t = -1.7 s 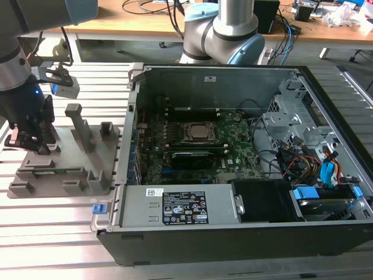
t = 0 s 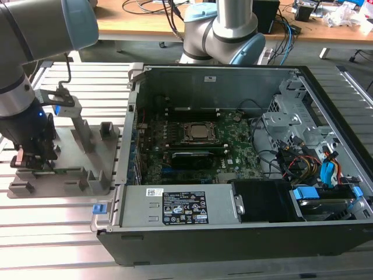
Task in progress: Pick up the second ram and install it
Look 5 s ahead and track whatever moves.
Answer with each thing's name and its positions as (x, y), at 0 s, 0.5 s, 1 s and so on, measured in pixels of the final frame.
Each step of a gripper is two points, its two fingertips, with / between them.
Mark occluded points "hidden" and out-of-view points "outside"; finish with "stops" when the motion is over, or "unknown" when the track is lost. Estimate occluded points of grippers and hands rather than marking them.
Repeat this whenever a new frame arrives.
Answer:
gripper: (54, 166)/(50, 176) (54, 167)/(51, 177) (55, 169)/(52, 179) (57, 171)/(53, 181) (57, 173)/(54, 183) (56, 175)/(55, 180) (56, 177)/(55, 178) stops

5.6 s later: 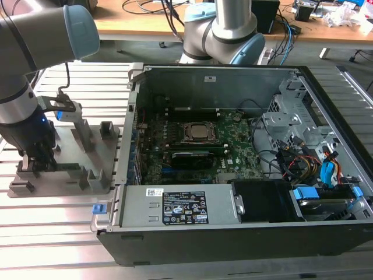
green RAM stick: (48, 167) (47, 166) (46, 165) (45, 164) (44, 162) (43, 159) (41, 157) (40, 154) (39, 152) (38, 150) (36, 148)
gripper: (54, 174)/(53, 175) (53, 172)/(52, 174) (52, 172)/(52, 173) (52, 171)/(51, 172) (50, 169)/(50, 170) (49, 166)/(48, 168) (47, 164)/(47, 166) (46, 161)/(45, 163) (44, 160)/(44, 161) (43, 158)/(42, 159) (42, 156)/(41, 157)

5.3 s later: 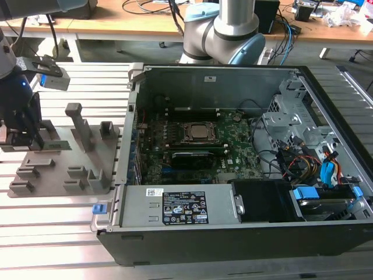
green RAM stick: (36, 146) (34, 143) (32, 139) (30, 136) (28, 134) (26, 130) (23, 125) (21, 122) (19, 119) (15, 114) (12, 109)
gripper: (41, 154)/(40, 156) (39, 151)/(38, 153) (37, 148)/(36, 150) (35, 145)/(35, 147) (33, 142)/(33, 144) (32, 140)/(31, 141) (29, 135)/(28, 137) (27, 132)/(26, 134) (25, 129)/(24, 131) (22, 124)/(21, 126) (19, 120)/(18, 122)

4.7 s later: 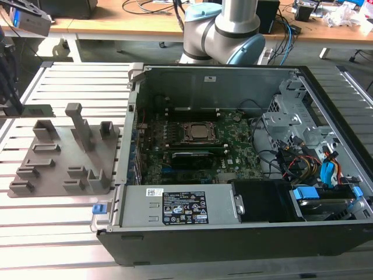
green RAM stick: (14, 111) (11, 107) (8, 102) (5, 98) (2, 93) (1, 90) (2, 88) (11, 88) (21, 88) (30, 88) (40, 89)
gripper: (20, 123)/(20, 124) (18, 119)/(17, 120) (15, 115)/(14, 117) (12, 111)/(11, 112) (9, 106)/(8, 108) (6, 102)/(5, 104) (6, 102)/(5, 104) (12, 102)/(11, 103) (27, 101)/(26, 103) (37, 101)/(36, 103) (47, 101)/(46, 103)

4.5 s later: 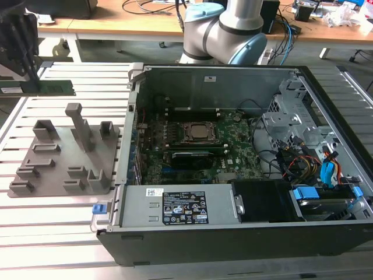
green RAM stick: (30, 88) (40, 89) (58, 89) (82, 89) (95, 89) (108, 89) (120, 89) (133, 89) (146, 89) (153, 91) (157, 90)
gripper: (37, 101)/(36, 103) (47, 101)/(46, 103) (72, 101)/(72, 103) (86, 101)/(86, 102) (102, 100)/(101, 102) (110, 100)/(110, 102) (124, 100)/(124, 101) (136, 100)/(136, 101) (148, 99)/(148, 101) (156, 102)/(156, 104) (158, 100)/(158, 102)

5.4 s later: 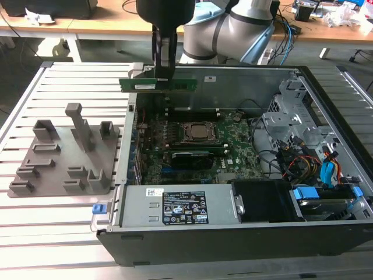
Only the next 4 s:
green RAM stick: (159, 85) (166, 86) (173, 88) (180, 89) (188, 89) (199, 90) (207, 91) (212, 93) (213, 100)
gripper: (160, 94)/(160, 96) (166, 95)/(167, 97) (173, 96)/(173, 98) (180, 97)/(180, 99) (187, 97)/(187, 99) (198, 97)/(198, 99) (207, 97)/(207, 99) (212, 100)/(212, 102) (212, 105)/(212, 107)

